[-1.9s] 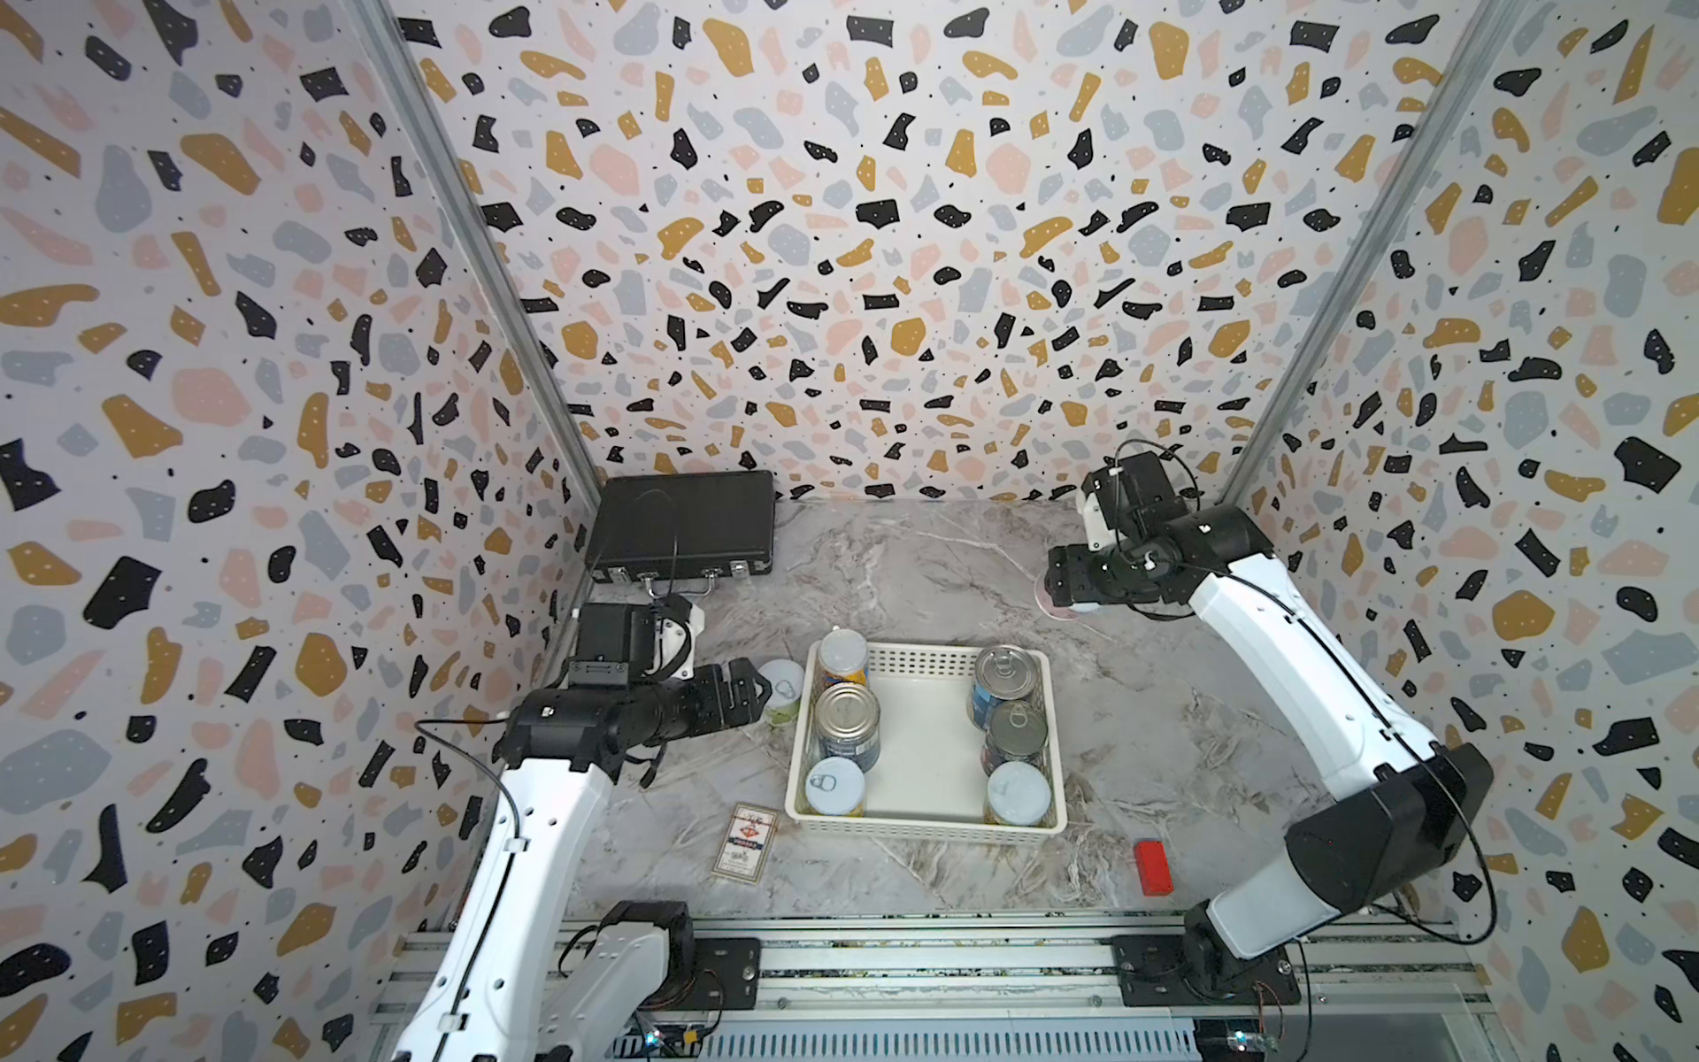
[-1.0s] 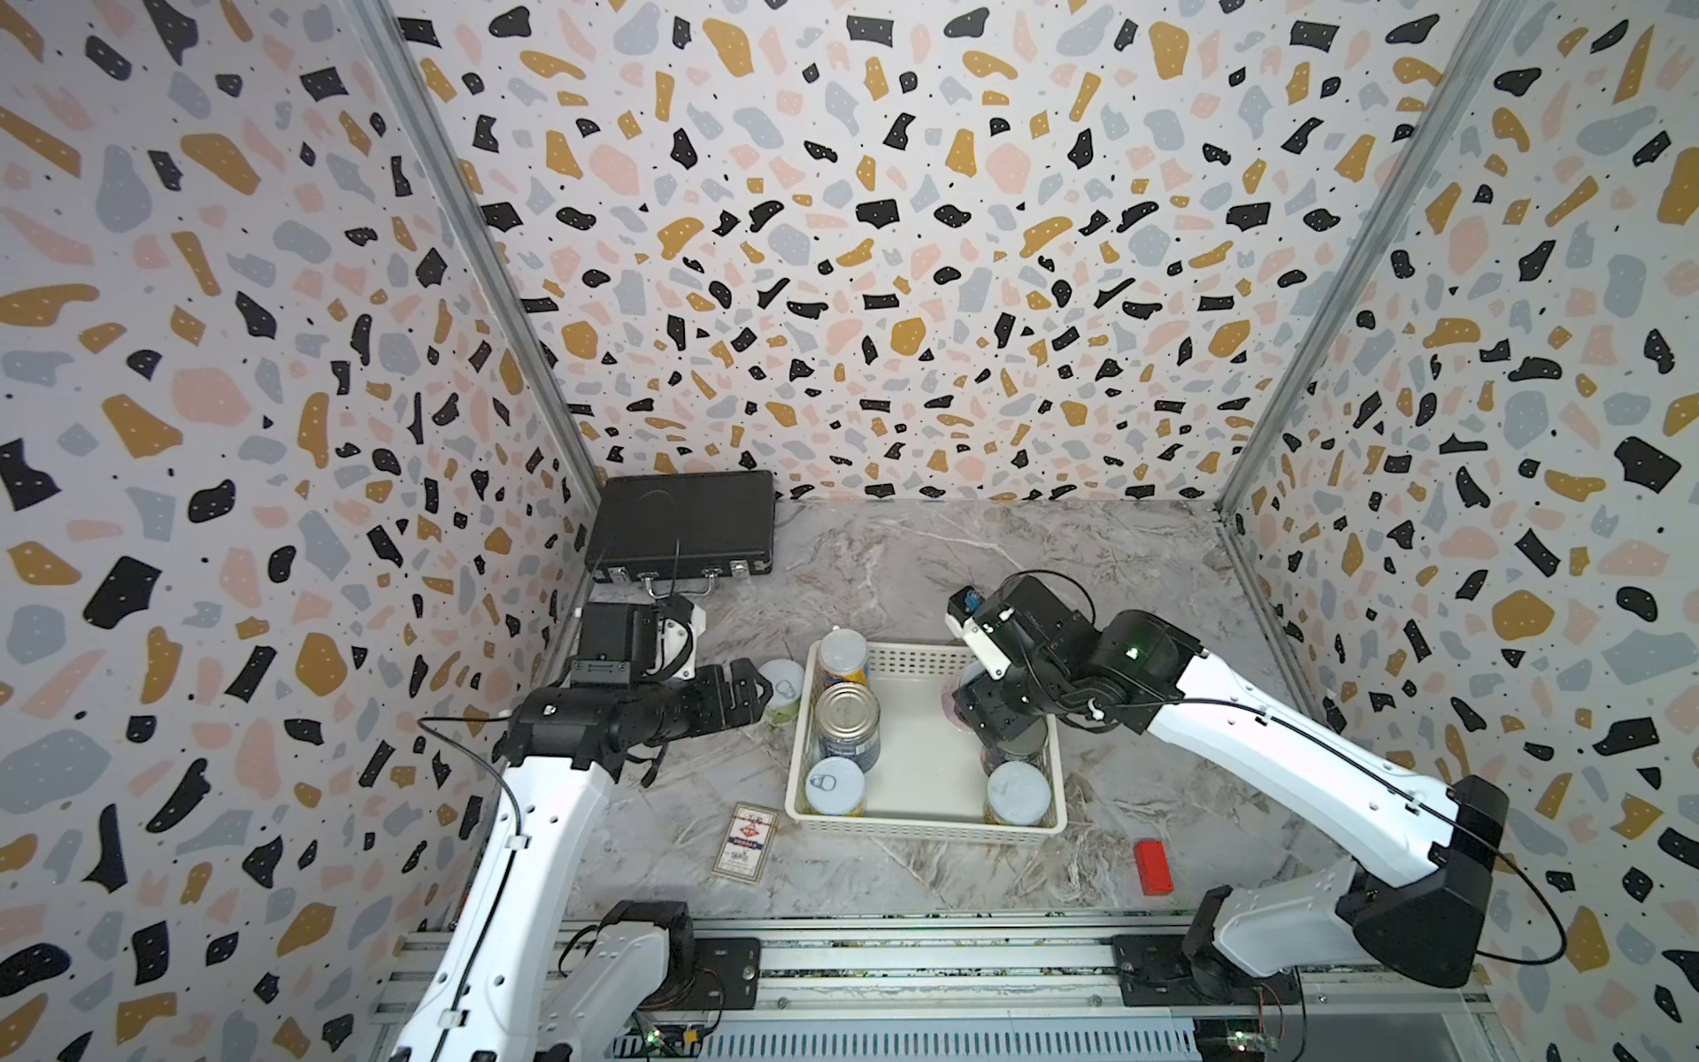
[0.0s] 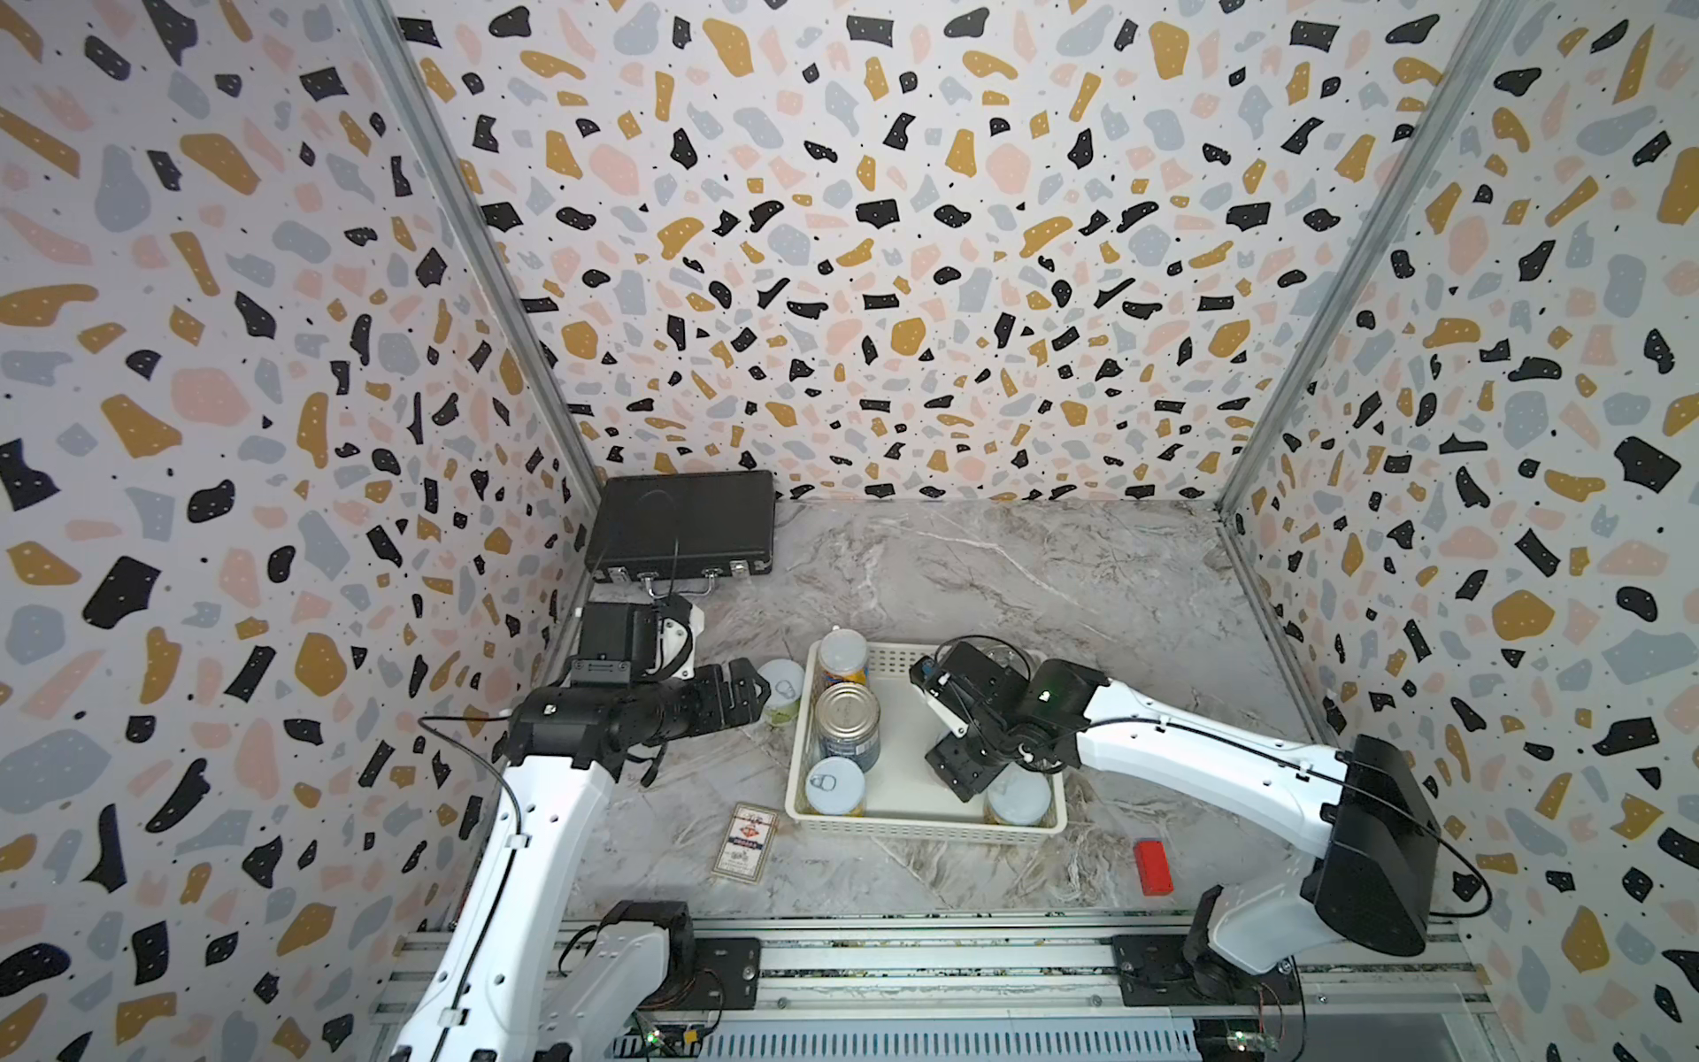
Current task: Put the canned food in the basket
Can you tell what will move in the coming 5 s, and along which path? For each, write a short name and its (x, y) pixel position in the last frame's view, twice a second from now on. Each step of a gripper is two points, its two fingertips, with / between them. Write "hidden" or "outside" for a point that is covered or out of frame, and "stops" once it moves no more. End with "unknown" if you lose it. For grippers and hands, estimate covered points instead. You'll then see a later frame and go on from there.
robot's left gripper: (704, 703)/(769, 688) (704, 703)/(769, 688) (704, 704)/(769, 688) (704, 704)/(769, 688) (704, 704)/(770, 688) (706, 705)/(771, 689) (719, 699)/(780, 674) (707, 671)/(768, 637) (745, 685)/(806, 658) (748, 675)/(807, 647) (737, 696)/(795, 665)
robot's right gripper: (940, 773)/(981, 733) (941, 796)/(980, 755) (943, 804)/(982, 765) (943, 804)/(983, 765) (944, 806)/(982, 766) (951, 820)/(999, 766) (969, 812)/(1018, 756) stops

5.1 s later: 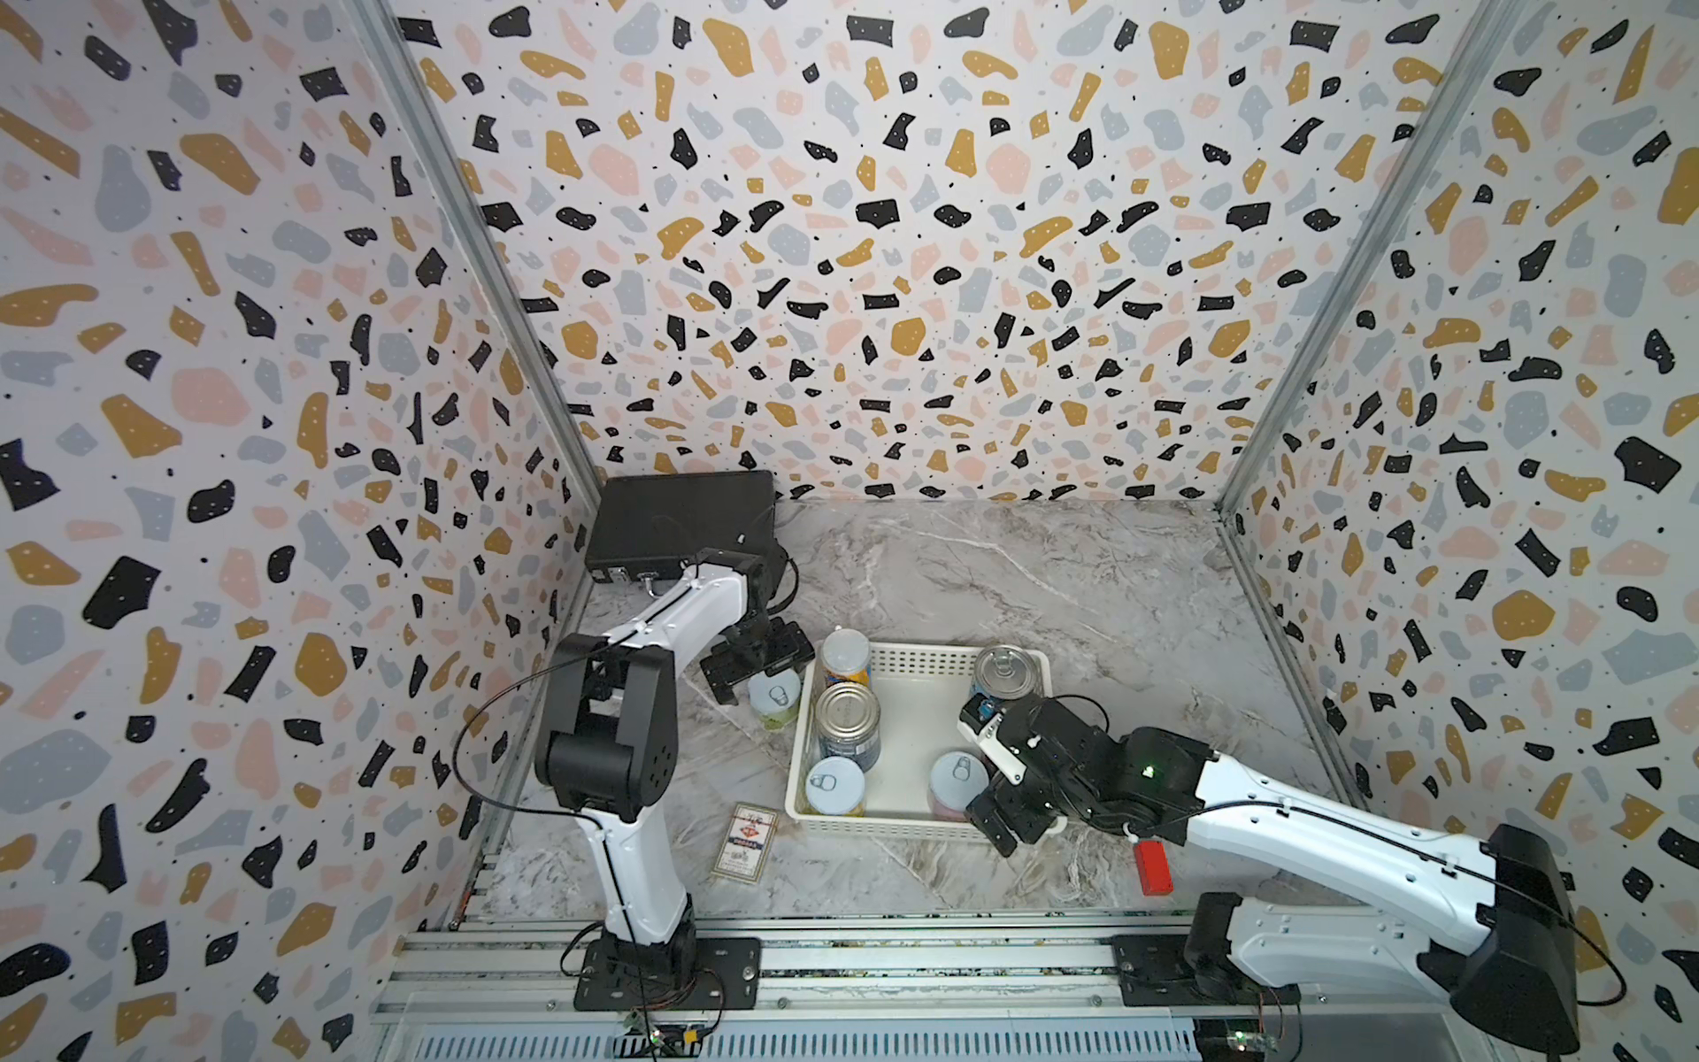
green-label can: (773, 696) (770, 701) (765, 703) (741, 680) (767, 687) (828, 729) (879, 781) (893, 786) stops
robot's left gripper: (738, 698)/(796, 666) (736, 707)/(792, 675) (742, 705)/(787, 683) (714, 674)/(762, 647) (738, 671)/(792, 650) (816, 715)/(875, 710) (856, 757)/(915, 761) (875, 767)/(931, 771) (883, 768)/(937, 772) (870, 775)/(923, 778) (873, 778)/(926, 781)
robot's right gripper: (968, 816)/(1018, 762) (967, 817)/(1017, 763) (967, 817)/(1017, 763) (967, 817)/(1017, 763) (972, 807)/(1024, 753) (991, 785)/(1050, 737) stops

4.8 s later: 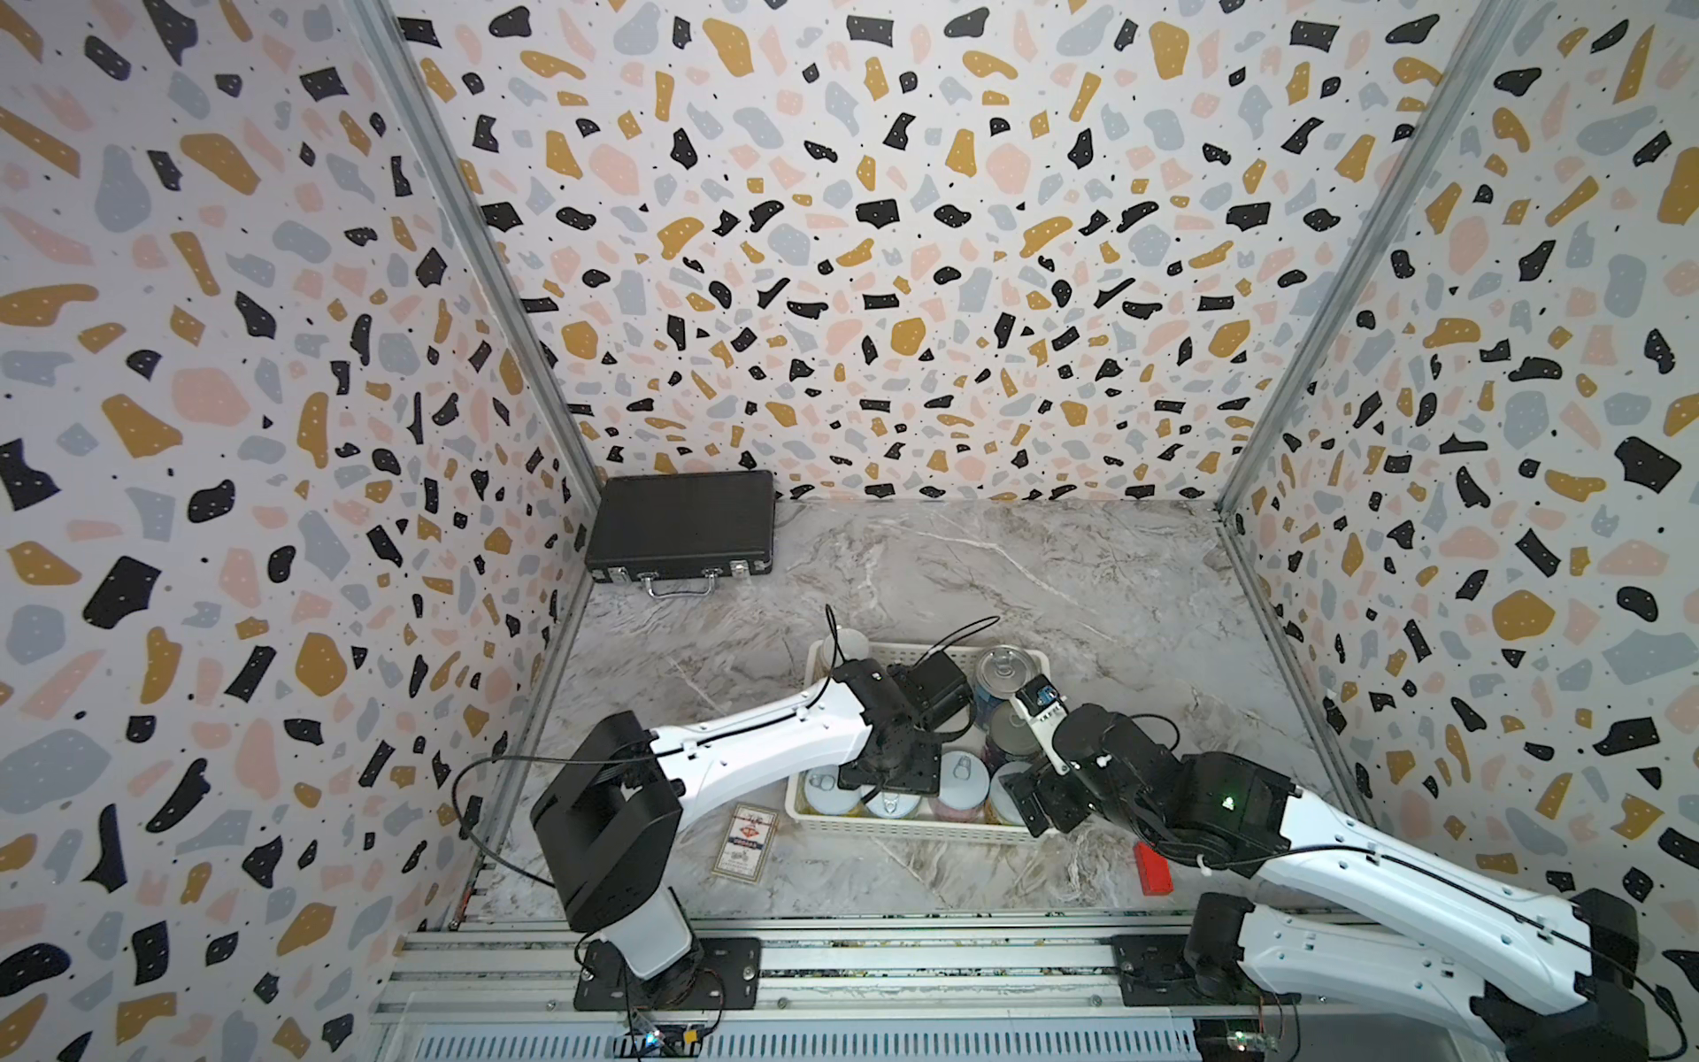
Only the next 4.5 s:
robot's left gripper: (872, 777)/(925, 780) (873, 778)/(926, 782) (867, 779)/(927, 784) (865, 778)/(935, 783) (864, 733)/(938, 734) (685, 685)/(761, 671) (636, 705)/(706, 689) (658, 675)/(725, 668) (666, 666)/(733, 661) unknown
robot's right gripper: (1002, 781)/(1063, 734) (1000, 783)/(1061, 736) (999, 784)/(1059, 737) (999, 784)/(1059, 737) (1025, 760)/(1091, 719) (1086, 711)/(1168, 695) (1144, 691)/(1217, 690) (1143, 645)/(1213, 652) (1119, 675)/(1185, 675) unknown

